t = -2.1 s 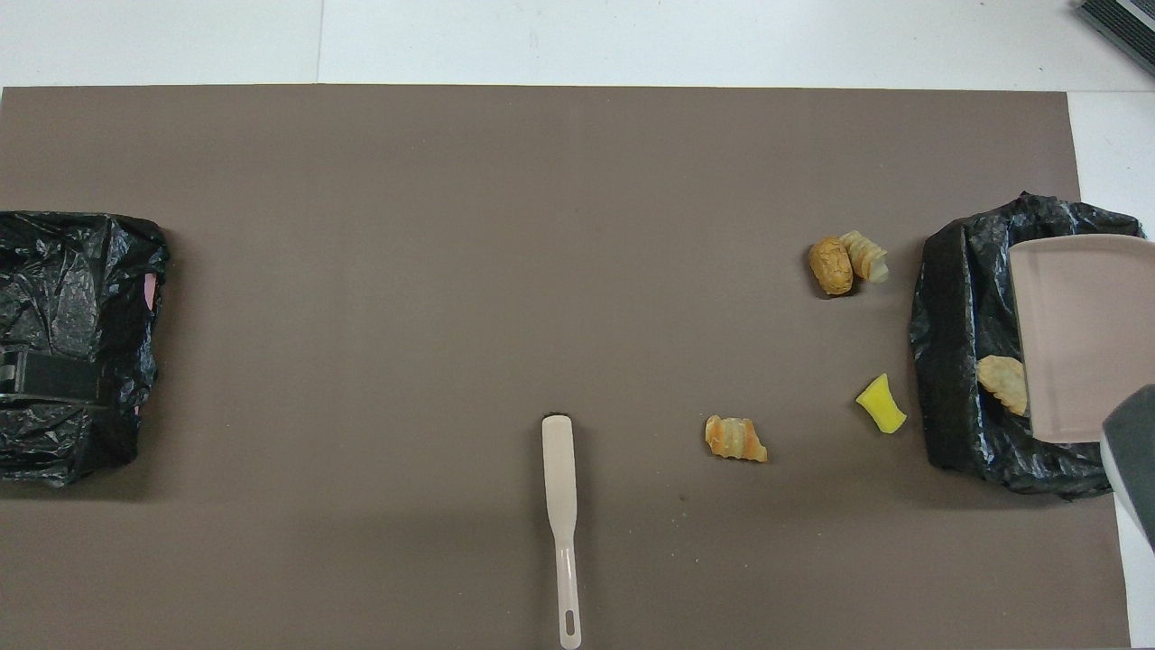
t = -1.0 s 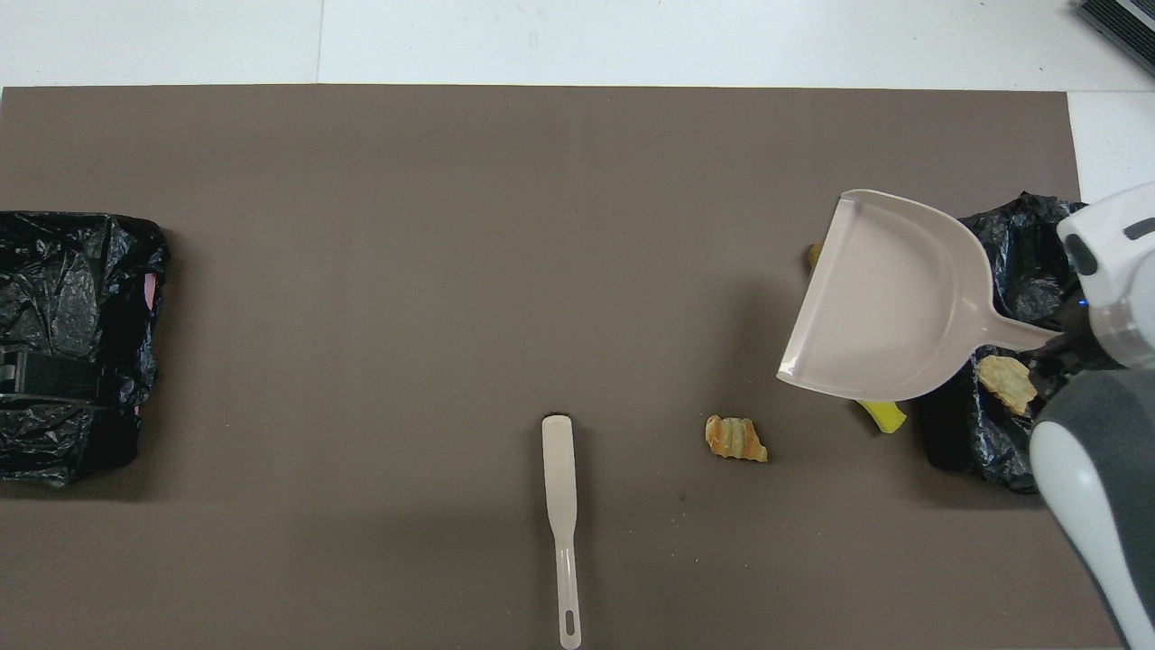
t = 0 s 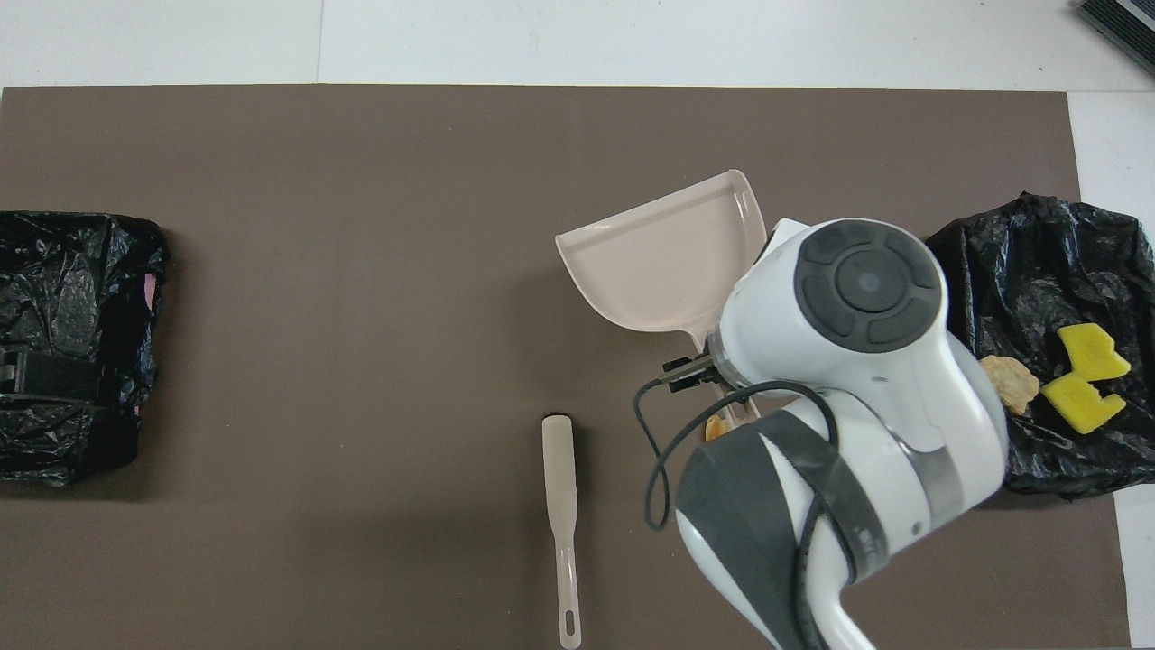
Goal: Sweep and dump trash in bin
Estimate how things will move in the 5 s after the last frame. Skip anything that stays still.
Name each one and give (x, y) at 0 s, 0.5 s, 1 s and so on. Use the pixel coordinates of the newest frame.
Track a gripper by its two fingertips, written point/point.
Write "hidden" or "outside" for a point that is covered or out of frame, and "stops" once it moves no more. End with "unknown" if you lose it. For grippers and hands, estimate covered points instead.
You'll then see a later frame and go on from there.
beige dustpan: (668, 258) (602, 247) (551, 241) (541, 247) stops
beige hand brush: (561, 520) (561, 520) (561, 520) (561, 520) (561, 520) (561, 520) (561, 520) (561, 520) (562, 519) (577, 508) (647, 479)
robot's left gripper: (98, 393)/outside (98, 393)/outside (98, 393)/outside (98, 393)/outside (98, 393)/outside (98, 393)/outside (98, 393)/outside (101, 393)/outside (204, 314)/(102, 322) (384, 279)/(299, 282) (550, 309)/(476, 313)
robot's right gripper: (738, 360)/(713, 369) (643, 321)/(618, 323) (557, 315)/(535, 314) (570, 302)/(509, 299) (600, 341)/(526, 339) (619, 470)/(545, 469) (632, 567)/(562, 571) (613, 583)/(553, 586) (596, 579)/(560, 581) (583, 569)/(563, 568) (639, 533)/(621, 523)

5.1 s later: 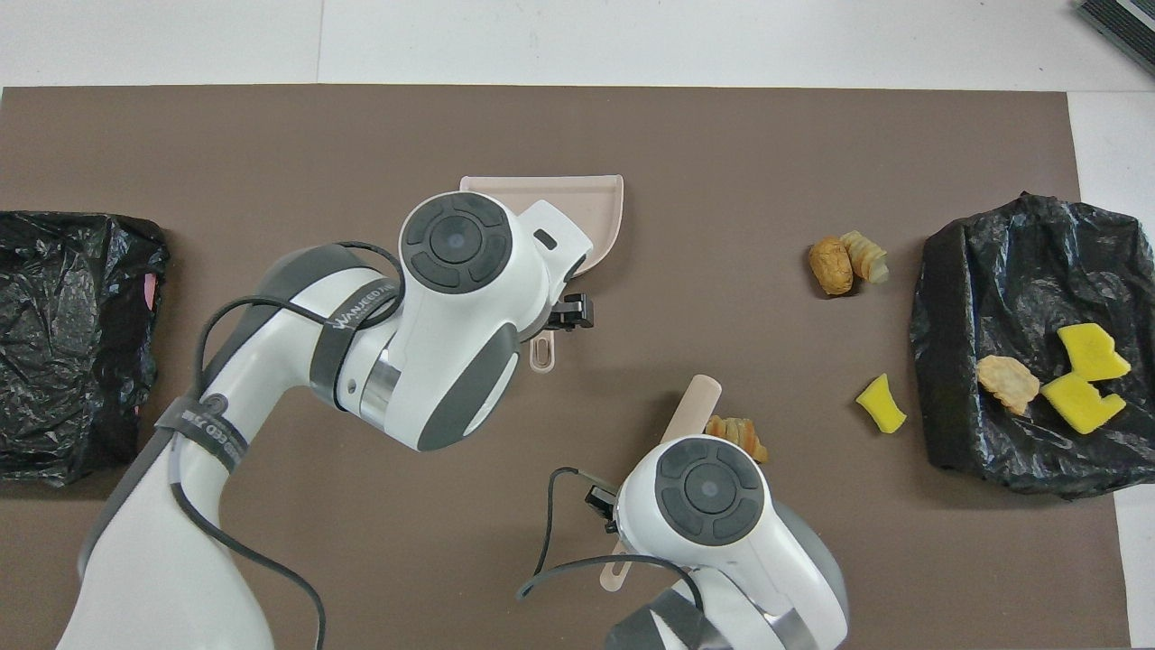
beige dustpan: (541, 247) (541, 247) (541, 247) (541, 247) (547, 246) (570, 243) (535, 239) (477, 277) (494, 327) (523, 344) (532, 365)
beige hand brush: (662, 473) (752, 450) (848, 428) (908, 413) (876, 410) (797, 396) (857, 339) (916, 262) (870, 263) (782, 310) (693, 345)
golden brown nugget: (830, 265) (830, 265) (830, 265) (830, 265) (830, 265) (830, 265) (830, 265) (830, 265) (814, 274) (742, 312) (652, 350)
pale bread chunk: (864, 256) (864, 256) (864, 256) (864, 256) (864, 256) (864, 256) (864, 256) (864, 256) (847, 269) (775, 317) (685, 357)
yellow sponge scrap: (881, 404) hidden hidden (880, 404) (859, 403) (784, 396) (772, 395) (772, 395) (772, 395) (772, 395) hidden
robot's left gripper: (566, 321)/(493, 324) (582, 340)/(514, 341) (559, 326)/(494, 317) (568, 323)/(502, 311) (565, 328)/(518, 319) (545, 324)/(523, 316) (470, 308)/(452, 290) (346, 308)/(340, 283) (378, 359)/(376, 334) (418, 377)/(412, 353) (432, 395)/(429, 371)
robot's right gripper: (647, 532)/(629, 521) (739, 510)/(719, 500) (852, 471)/(831, 465) (932, 466)/(911, 463) (902, 467)/(882, 467) (812, 462)/(791, 464) (889, 414)/(867, 417) (968, 316)/(945, 323) (918, 311)/(898, 317) (830, 367)/(813, 374) (737, 408)/(720, 415)

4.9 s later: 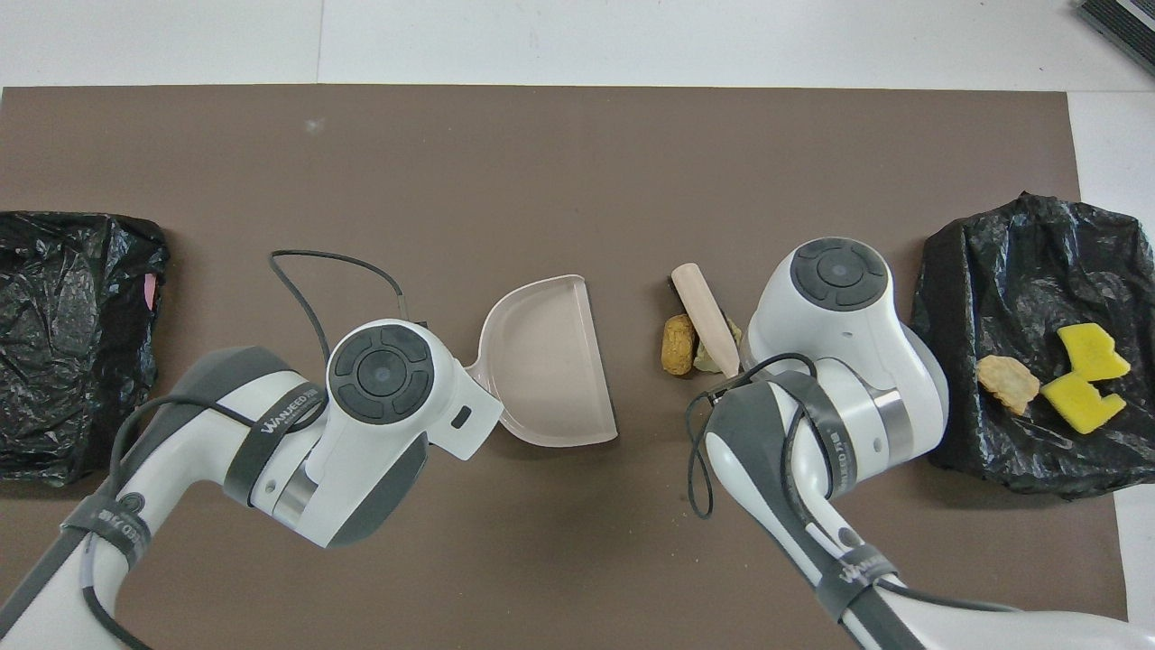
beige hand brush: (718, 339) (607, 365) (671, 366) (754, 384) (818, 431) (791, 464) (724, 457) (654, 440) (587, 450) (561, 436) (618, 405)
golden brown nugget: (679, 345) (562, 368) (533, 371) (516, 372) (516, 372) (516, 371) (516, 368) (514, 368) (506, 368) (497, 366) (495, 362)
pale bread chunk: (711, 350) (596, 379) (572, 375) (558, 372) (558, 372) (558, 370) (558, 367) (555, 367) (542, 365) (531, 356) (531, 351)
yellow sponge scrap: hidden hidden hidden hidden (772, 395) (757, 392) (709, 377) (634, 357) (567, 361) hidden (592, 334)
orange striped pastry piece: hidden hidden hidden (734, 439) (734, 439) (724, 436) (689, 423) (639, 403) hidden (576, 394) (579, 386)
robot's right gripper: (762, 400)/(745, 407) (644, 434)/(627, 439) (644, 445)/(625, 449) (793, 433)/(772, 432) (830, 500)/(811, 496) (792, 522)/(774, 517) (721, 516)/(703, 510) (653, 499)/(634, 496) (594, 510)/(576, 510) (572, 506)/(552, 507) (644, 480)/(623, 484)

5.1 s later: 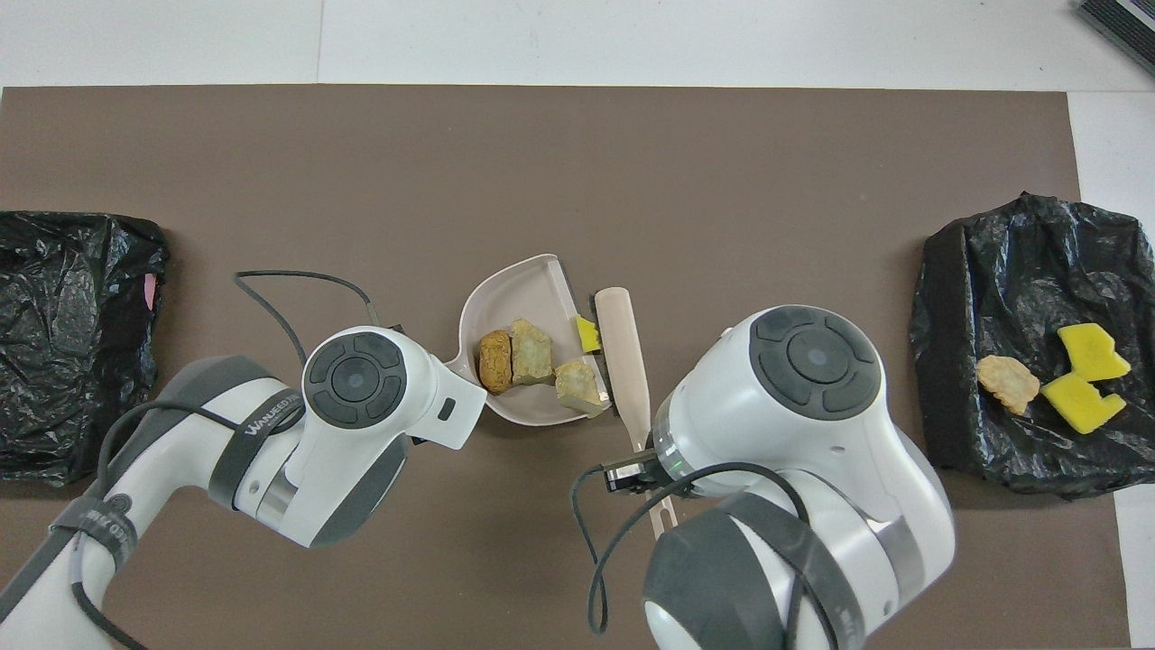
beige dustpan: (516, 348) (514, 341) (509, 332) (509, 332) (500, 323) (460, 297) (367, 273) (229, 271) (65, 302) (6, 331) (5, 354)
beige hand brush: (632, 399) (700, 378) (646, 373) (605, 391) (627, 386) (649, 398) (614, 470) (556, 509) (537, 518) (534, 528) (534, 529)
golden brown nugget: (494, 361) (493, 356) (487, 348) (484, 347) (476, 339) (438, 317) (347, 298) (211, 300) (28, 339) hidden hidden
pale bread chunk: (531, 350) (529, 345) (521, 336) (519, 333) (509, 322) (469, 295) (376, 270) (242, 269) (57, 303) hidden hidden
yellow sponge scrap: (592, 334) (599, 329) (595, 327) (566, 327) (558, 323) (524, 289) (433, 254) (301, 253) (120, 280) (6, 318) hidden
orange striped pastry piece: (579, 385) (579, 374) (571, 364) (553, 371) (542, 363) (510, 329) (422, 297) (287, 298) (102, 329) hidden hidden
robot's left gripper: (420, 393)/(412, 370) (421, 394)/(411, 371) (418, 389)/(407, 368) (418, 389)/(407, 368) (415, 386)/(404, 365) (383, 364)/(369, 345) (286, 365)/(267, 347) (117, 368)/(98, 347) outside outside outside
robot's right gripper: (660, 477)/(639, 482) (731, 441)/(711, 445) (678, 438)/(660, 443) (618, 469)/(600, 476) (668, 454)/(649, 461) (693, 459)/(673, 465) (643, 541)/(622, 543) (577, 577)/(557, 580) (555, 578)/(536, 580) (565, 575)/(505, 581) (606, 531)/(529, 539)

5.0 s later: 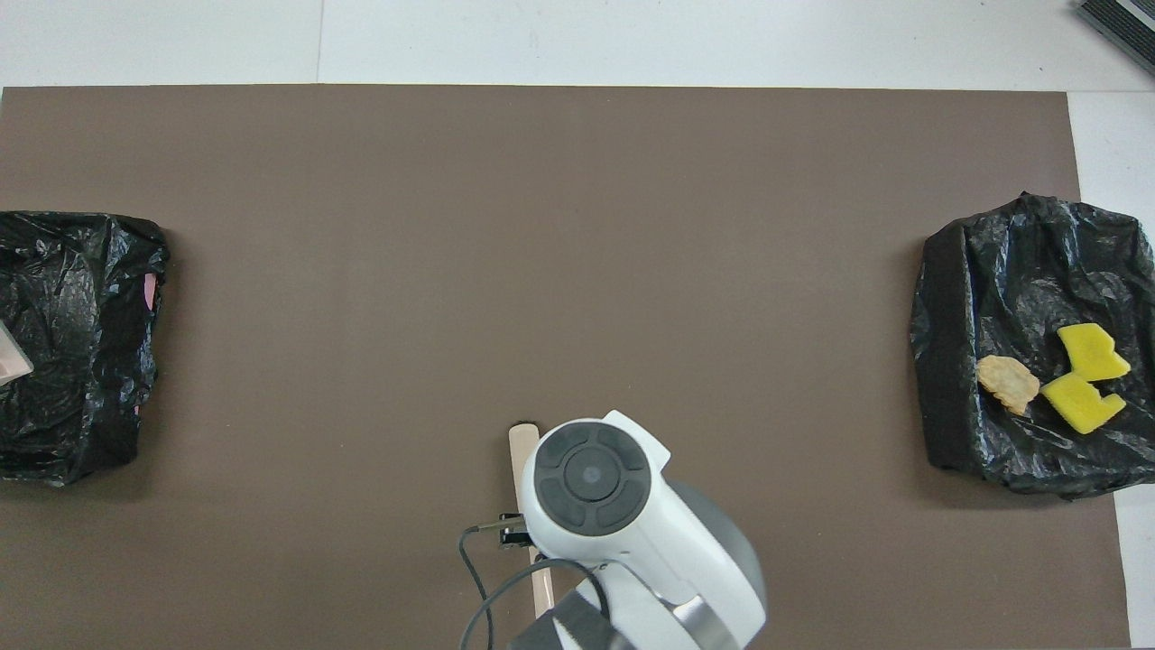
beige dustpan: (5, 356) hidden hidden hidden (14, 282) (112, 282) (332, 274) (480, 245) (527, 247) (535, 258) (530, 264)
pale bread chunk: hidden (0, 374) (24, 302) (22, 312) hidden (22, 312) hidden (22, 312) stops
yellow sponge scrap: hidden (31, 325) (26, 355) (27, 359) (27, 359) (27, 359) hidden (27, 359) stops
robot's left gripper: outside outside outside outside outside outside (279, 378)/(254, 364) (444, 341)/(419, 333) (515, 342)/(491, 337) (525, 347)/(501, 344) (526, 351)/(502, 349)
robot's right gripper: (612, 527)/(534, 535) (699, 458)/(615, 469) (840, 373)/(755, 391) (975, 321)/(887, 330) (1057, 305)/(967, 303) (1108, 300)/(1009, 296) (1089, 312)/(989, 308) (1121, 319)/(1020, 312) (1138, 326)/(1037, 317) stops

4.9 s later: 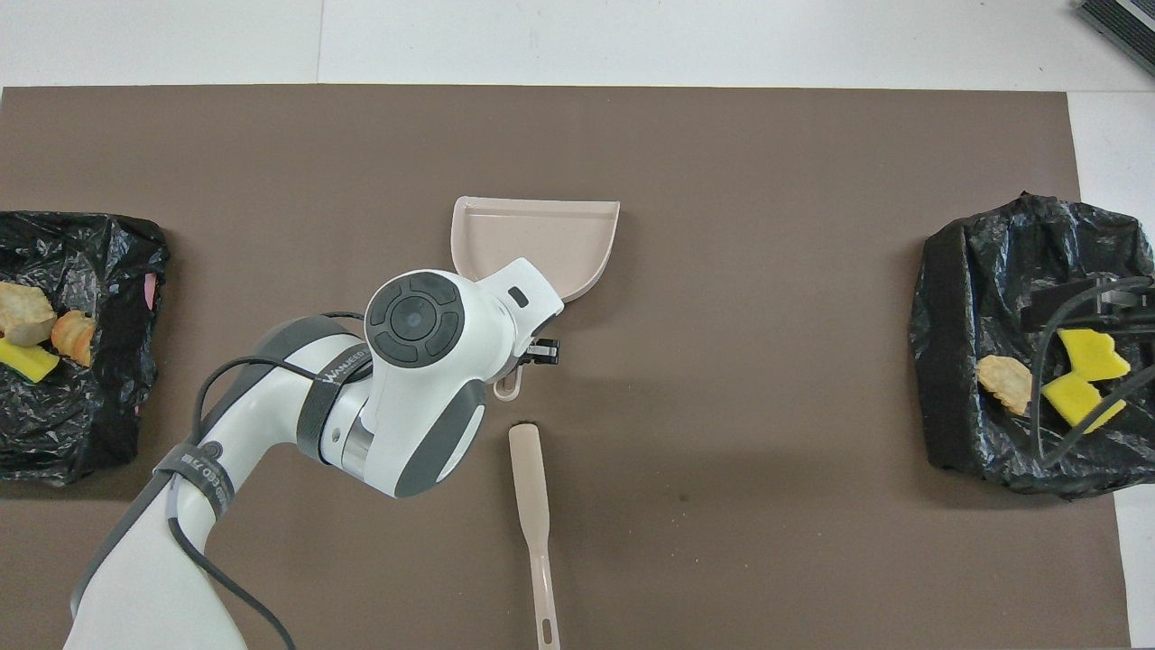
robot's left gripper: (526, 350)/(502, 348) (526, 350)/(502, 350) (526, 348)/(502, 349) (529, 343)/(492, 346) (528, 326)/(459, 335) (349, 299)/(268, 312) (256, 334)/(171, 341) (109, 362)/(21, 362) (69, 330)/outside (43, 335)/outside (72, 338)/outside

